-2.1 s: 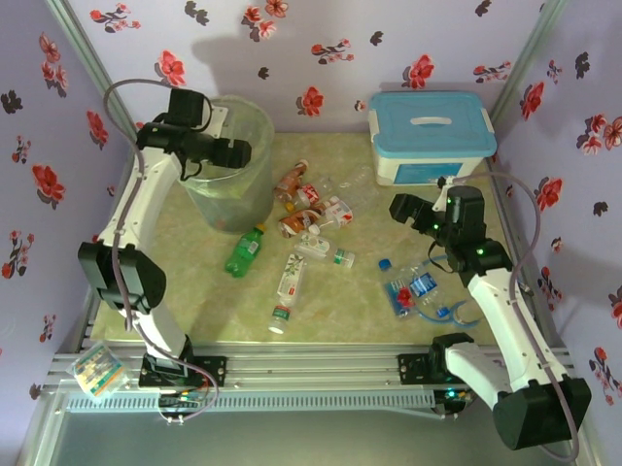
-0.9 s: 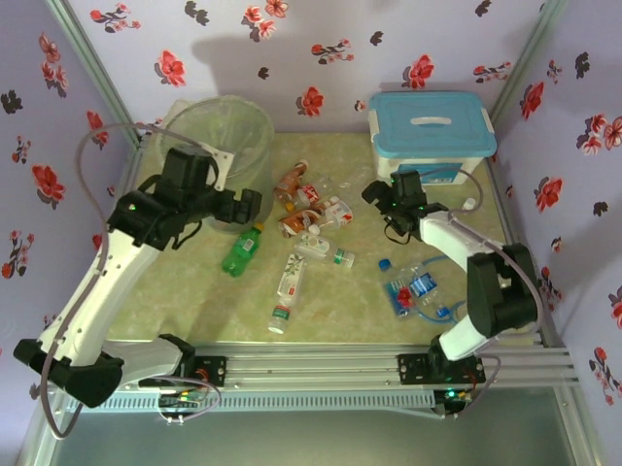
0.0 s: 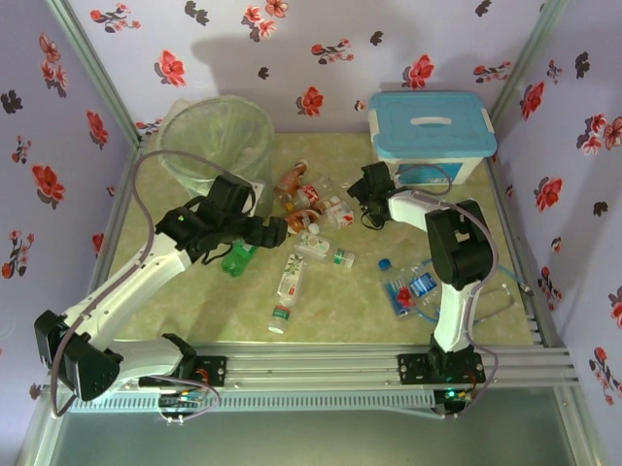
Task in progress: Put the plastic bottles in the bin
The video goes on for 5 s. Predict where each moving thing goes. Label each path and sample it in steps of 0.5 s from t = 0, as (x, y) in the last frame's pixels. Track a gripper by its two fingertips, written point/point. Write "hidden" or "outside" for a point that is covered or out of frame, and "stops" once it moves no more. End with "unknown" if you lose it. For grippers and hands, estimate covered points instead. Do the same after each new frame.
clear bottle with red and white label: (346, 210) (352, 214) (358, 201) (361, 203) (355, 198) (351, 193) (350, 191) (344, 178) (268, 115) (233, 117) (224, 148)
robot's left gripper: (246, 219)/(281, 227) (246, 218)/(282, 226) (256, 204)/(291, 214) (303, 201)/(332, 216) (335, 207)/(362, 221) (342, 207)/(360, 215) (343, 206)/(357, 212) (336, 195)/(350, 201) (269, 123)/(286, 127) (199, 130)/(217, 130) (198, 148)/(228, 148)
robot's right gripper: (356, 193)/(373, 213) (361, 196)/(374, 213) (374, 176)/(384, 193) (370, 173)/(385, 180) (360, 172)/(372, 175) (358, 171)/(368, 174) (358, 171)/(371, 176) (383, 176)/(403, 180) (383, 191)/(406, 196) (384, 195)/(408, 200) (385, 199)/(411, 203)

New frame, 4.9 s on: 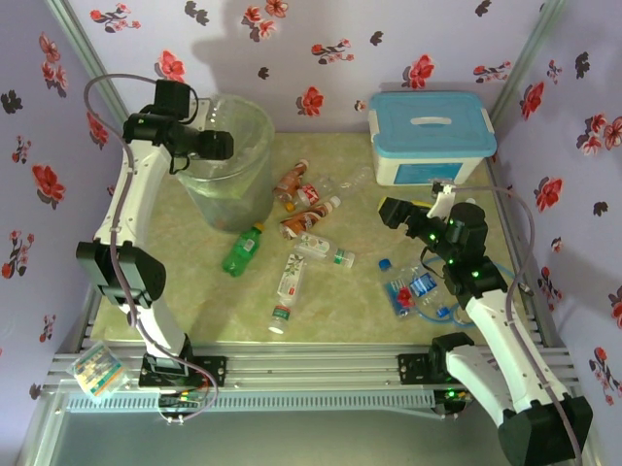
clear bottle with red and white label: (216, 135) (231, 161) stops
tea bottle with white label and green band: (288, 291) (288, 291) (288, 291) (288, 291) (288, 291) (288, 291) (288, 291) (288, 291) (288, 291) (291, 275) (294, 255)
robot's left gripper: (199, 149)/(227, 149) (210, 143)/(230, 144) (234, 164)/(245, 165) (249, 168)/(260, 170) (234, 139)/(257, 143) (208, 121)/(247, 130) (244, 182)/(282, 200) (274, 251)/(308, 263) (285, 264)/(315, 273) (288, 267)/(308, 273) (297, 229)/(316, 235)
robot's right gripper: (385, 198)/(411, 203) (385, 199)/(411, 204) (385, 199)/(411, 204) (385, 201)/(411, 207) (385, 204)/(411, 210) (386, 204)/(413, 211) (390, 201)/(418, 211) stops

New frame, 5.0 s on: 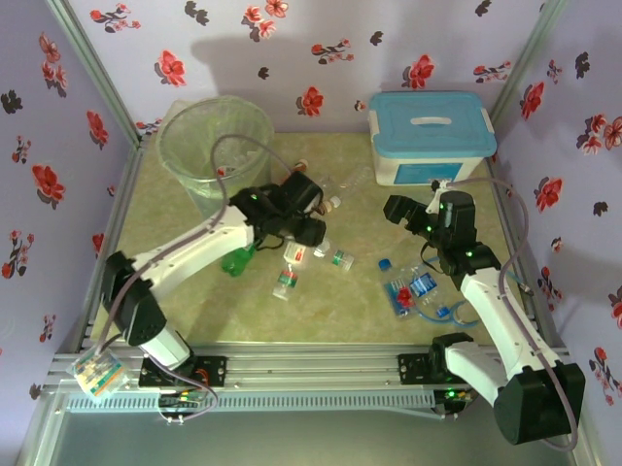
tea bottle with white label and green band: (294, 255) (242, 137) (220, 119) (235, 145) (240, 155) (241, 154) (243, 157) (242, 161) (242, 157) stops
green soda bottle: (241, 250) (241, 250) (241, 250) (242, 250) (245, 251) (248, 253) (251, 255) stops
robot's left gripper: (297, 228)/(316, 233) (227, 102)/(247, 103) (205, 86)/(222, 82) (229, 139)/(243, 137) (232, 143)/(253, 140) (227, 124)/(257, 122) (240, 133)/(249, 132) (242, 142)/(250, 141) (228, 131)/(252, 131) (212, 132)/(244, 135) (230, 204)/(259, 200)
robot's right gripper: (392, 201)/(420, 212) (393, 200)/(422, 210) (395, 202)/(424, 213) (397, 205)/(427, 215) (397, 206)/(426, 216) (397, 206)/(426, 216) (397, 206)/(426, 216) (396, 208)/(425, 219) (396, 208)/(425, 219) (369, 220)/(399, 218) (349, 253)/(365, 239)

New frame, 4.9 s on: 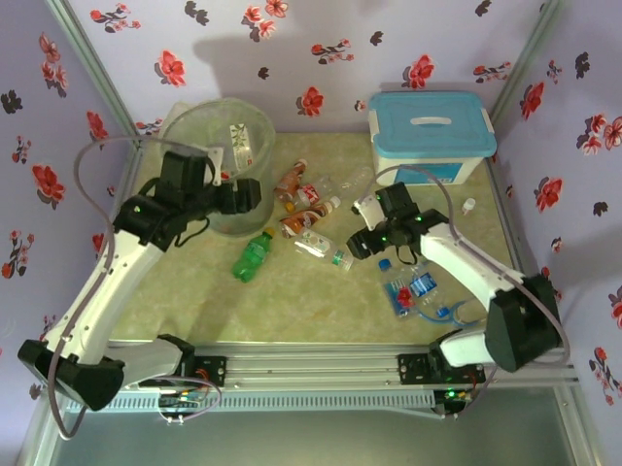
clear tea bottle with green band: (323, 249) (323, 249) (325, 232) (327, 215) (327, 202) (321, 203) (311, 196) (264, 170) (216, 144) (214, 151) (220, 160)
robot's left gripper: (225, 188)/(256, 187) (241, 218)/(266, 208) (240, 208)/(264, 197) (243, 205)/(268, 192) (284, 205)/(310, 195) (312, 192)/(327, 186) (312, 181)/(325, 177) (231, 99)/(248, 95) (188, 118)/(206, 113) (217, 159)/(234, 156) (229, 162)/(245, 159)
robot's right gripper: (352, 245)/(371, 232) (340, 264)/(351, 250) (337, 264)/(344, 255) (339, 259)/(346, 250) (328, 225)/(338, 219) (318, 231)/(328, 224) (311, 234)/(335, 216) (327, 231)/(354, 213) (328, 238)/(356, 222) (329, 241)/(357, 226) (331, 243)/(359, 227)

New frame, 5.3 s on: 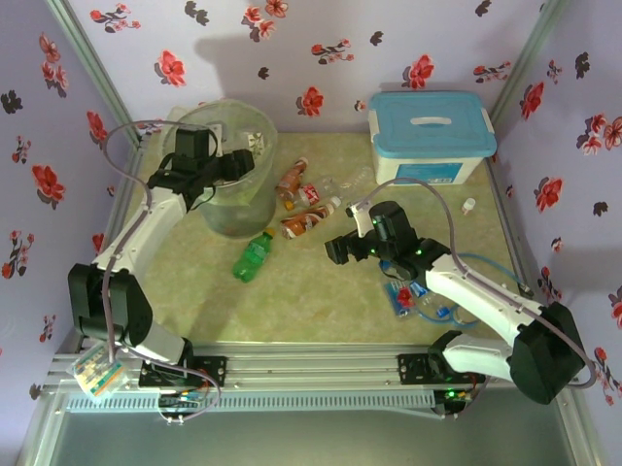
water bottle with blue label: (425, 288) (425, 288) (425, 288) (425, 288) (424, 288) (421, 281) (405, 256) (369, 210) (343, 178) (334, 168) (334, 165)
robot's left gripper: (227, 162)/(249, 159) (221, 147)/(248, 145) (216, 143)/(247, 143) (210, 140)/(243, 143) (215, 157)/(247, 159) (212, 156)/(245, 159) (214, 156)/(247, 158) (251, 160)/(282, 166) (311, 183)/(335, 190) (319, 187)/(340, 192) (323, 186)/(338, 189)
robot's right gripper: (330, 242)/(359, 226) (332, 239)/(362, 225) (377, 223)/(409, 222) (410, 267)/(439, 270) (411, 280)/(439, 284) (408, 280)/(428, 283) (403, 248)/(421, 253) (373, 193)/(384, 201) (341, 164)/(347, 170) (332, 164)/(336, 170) (332, 164)/(337, 170)

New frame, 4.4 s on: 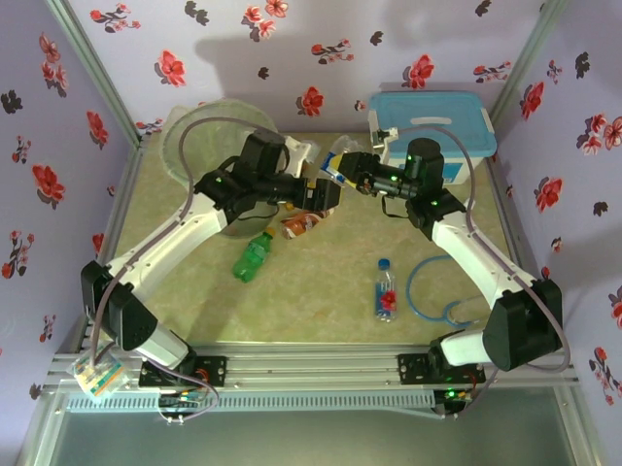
water bottle with blue label: (334, 169) (334, 166) (325, 155) (286, 124) (218, 123) (211, 139) (214, 149) (216, 157) stops
blue-capped bottle with red flower: (385, 291) (385, 291) (385, 291) (385, 291) (385, 291) (385, 291) (385, 291) (385, 291) (385, 291) (385, 291) (380, 277)
robot's left gripper: (317, 189)/(341, 194) (324, 186)/(338, 189) (322, 180)/(337, 183) (275, 145)/(292, 145) (206, 142)/(225, 140) (196, 155)/(220, 155) (193, 155)/(223, 154) (192, 150)/(226, 149) (186, 144)/(227, 146) (210, 186)/(248, 186) (205, 193)/(242, 192)
robot's right gripper: (332, 163)/(337, 169) (332, 164)/(336, 170) (339, 158)/(346, 170) (370, 171)/(383, 182) (373, 199)/(392, 209) (375, 205)/(396, 214) (382, 220)/(406, 229) (382, 265)/(407, 272) (372, 279)/(403, 285) (370, 280)/(396, 285) (373, 272)/(390, 275)

